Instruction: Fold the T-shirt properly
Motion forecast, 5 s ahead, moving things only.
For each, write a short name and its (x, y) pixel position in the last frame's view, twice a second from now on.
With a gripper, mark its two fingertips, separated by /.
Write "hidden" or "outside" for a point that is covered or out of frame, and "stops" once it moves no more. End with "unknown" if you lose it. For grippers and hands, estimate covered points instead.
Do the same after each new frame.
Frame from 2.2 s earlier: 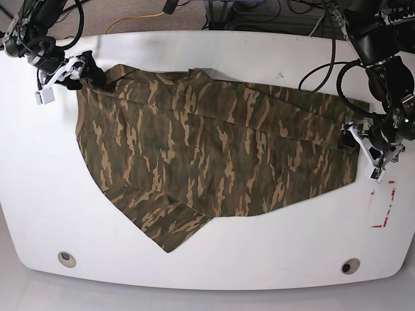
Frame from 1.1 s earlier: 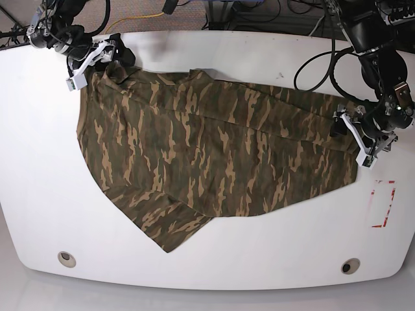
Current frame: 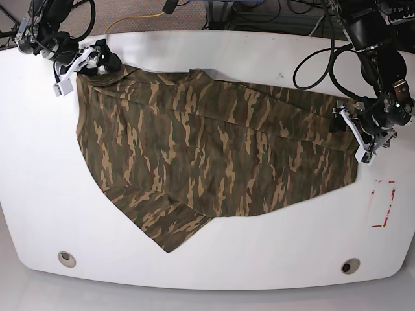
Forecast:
camouflage T-shirt: (205, 148) (205, 148) (205, 148) (205, 148) (205, 148) (205, 148) (203, 147) (200, 146) (197, 142) (196, 143) (197, 151)
robot's left gripper: (360, 147)/(334, 138) (346, 137)/(321, 127) stops
robot's right gripper: (117, 72)/(96, 74) (95, 107)/(75, 107) (103, 68)/(82, 71) (119, 69)/(101, 69) (135, 78)/(116, 80) (134, 77)/(126, 78) (131, 76)/(130, 76) (113, 79)/(112, 79) (127, 63)/(126, 63) (107, 80)/(106, 80) (98, 124)/(97, 124)

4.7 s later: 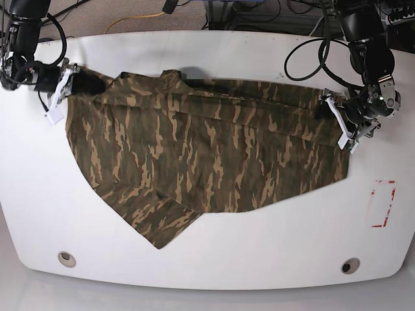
camouflage T-shirt: (196, 145) (198, 155) (200, 154) (200, 154) (200, 154) (200, 153) stops
robot's right gripper: (101, 96)/(100, 96) (103, 134)/(103, 134) (118, 127)/(104, 128) (131, 99)/(114, 104) (138, 112)/(130, 114) (121, 115)/(120, 115) (110, 137)/(109, 137) (115, 149)/(114, 149) (111, 117)/(84, 129) (126, 108)/(97, 123) (121, 125)/(112, 130)

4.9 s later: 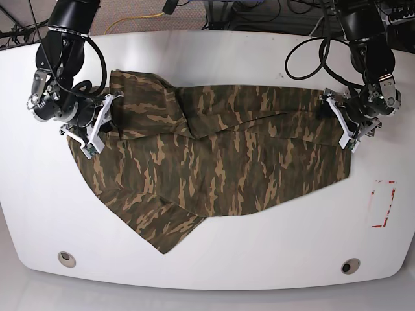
camouflage T-shirt: (200, 150) (200, 150) (202, 149) (203, 148) (203, 148) (204, 148) (205, 148) (204, 134) (202, 116) stops
robot's left gripper: (346, 135)/(321, 124) (346, 133)/(321, 123) (345, 129)/(321, 119) (349, 129)/(324, 119) (367, 141)/(340, 132) (365, 130)/(340, 123) (359, 121)/(340, 115) (350, 98)/(347, 97) (357, 84)/(346, 78) (368, 104)/(346, 92) (367, 155)/(341, 142)
robot's right gripper: (120, 127)/(112, 131) (115, 129)/(110, 131) (91, 148)/(85, 150) (66, 135)/(44, 139) (74, 109)/(54, 109) (90, 106)/(72, 106) (89, 105)/(81, 105) (85, 87)/(83, 87) (84, 71)/(82, 71) (75, 83)/(45, 91) (76, 123)/(52, 128)

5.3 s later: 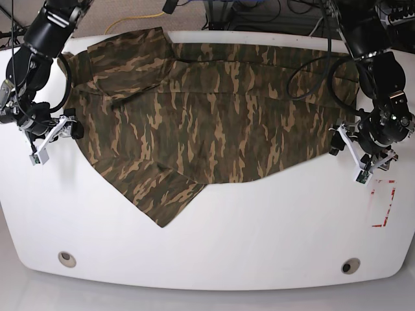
camouflage T-shirt: (201, 114) (201, 114) (201, 114) (202, 113) (202, 113) (202, 113) (202, 114) (201, 113) (201, 113) (202, 113) (209, 111)
robot's left gripper: (360, 172)/(335, 161) (357, 176)/(333, 170) (368, 163)/(344, 161) (350, 162)/(327, 162) (336, 165)/(315, 163) (325, 164)/(324, 164) (334, 176)/(333, 176) (372, 148)/(349, 147) (361, 148)/(339, 150) (338, 155)/(338, 155) (346, 160)/(345, 160)
robot's right gripper: (80, 141)/(58, 143) (92, 167)/(73, 167) (110, 166)/(91, 167) (121, 168)/(109, 168) (124, 165)/(112, 167) (120, 171)/(119, 171) (123, 176)/(122, 176) (125, 171)/(125, 171) (126, 170)/(126, 171) (126, 171)/(126, 171) (112, 171)/(112, 172)

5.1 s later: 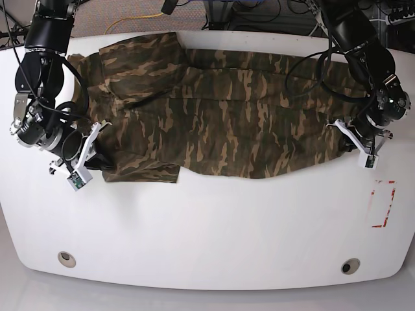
camouflage T-shirt: (211, 111) (215, 94) (222, 82) (224, 83) (224, 83) (224, 83) (227, 83) (231, 82) (233, 82) stops
robot's left gripper: (345, 157)/(344, 156) (357, 149)/(356, 149) (367, 137)/(367, 137) (370, 123)/(358, 120) (366, 144)/(345, 139) (370, 149)/(349, 145) (375, 134)/(356, 133) (383, 122)/(365, 125) (373, 120)/(371, 120) (372, 136)/(370, 135) (388, 163)/(368, 161)
robot's right gripper: (111, 168)/(110, 169) (104, 131)/(104, 131) (106, 93)/(105, 94) (113, 68)/(99, 76) (116, 75)/(101, 83) (119, 78)/(104, 86) (119, 78)/(104, 86) (119, 78)/(104, 86) (126, 76)/(111, 84) stops

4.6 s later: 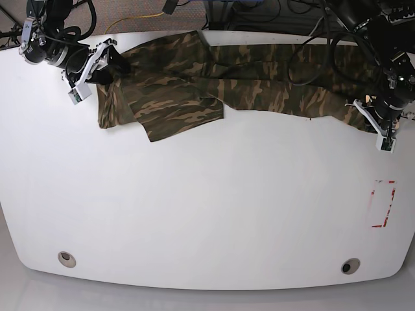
camouflage T-shirt: (235, 82) (236, 83) (237, 84) (237, 84) (237, 84) (237, 85) (238, 84) (239, 84) (240, 85) (240, 88) (241, 90)
robot's left gripper: (373, 138)/(370, 137) (392, 168)/(372, 166) (389, 149)/(372, 149) (387, 146)/(372, 148) (375, 148)/(360, 149) (366, 148)/(365, 148) (373, 144)/(372, 144) (376, 143)/(375, 143) (376, 142)/(375, 142) (373, 147)/(372, 147) (391, 149)/(390, 149)
robot's right gripper: (127, 75)/(113, 83) (128, 75)/(113, 83) (128, 75)/(113, 83) (128, 76)/(113, 84) (126, 77)/(111, 85) (111, 109)/(96, 117) (147, 133)/(134, 140) (161, 131)/(148, 136) (173, 132)/(160, 135) (165, 141)/(165, 141) (135, 136)/(135, 136)

